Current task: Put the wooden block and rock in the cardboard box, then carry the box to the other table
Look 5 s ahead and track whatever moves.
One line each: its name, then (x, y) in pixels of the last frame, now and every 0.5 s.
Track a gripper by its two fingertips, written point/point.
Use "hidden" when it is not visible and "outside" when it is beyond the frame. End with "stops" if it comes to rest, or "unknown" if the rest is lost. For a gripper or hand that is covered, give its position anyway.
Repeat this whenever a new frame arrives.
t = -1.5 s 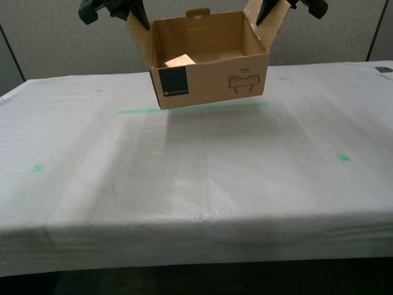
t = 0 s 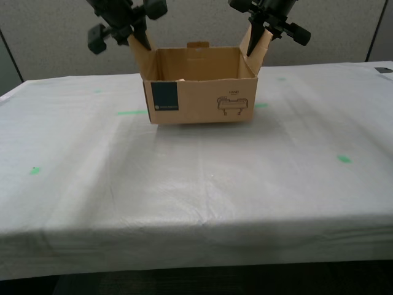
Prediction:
open cardboard box: (200, 82) (201, 85) (202, 88) stops
left gripper: (150, 50)/(147, 51) (154, 52)/(147, 54) (157, 54)/(147, 56) (160, 55)/(145, 59) (163, 51)/(140, 62) (153, 26)/(126, 40) (140, 0)/(114, 15) outside outside outside outside
right gripper: (247, 56)/(251, 56) (244, 53)/(251, 54) (240, 51)/(251, 51) (236, 48)/(253, 49) (233, 46)/(261, 50) (234, 23)/(268, 31) (238, 0)/(271, 10) outside outside outside outside

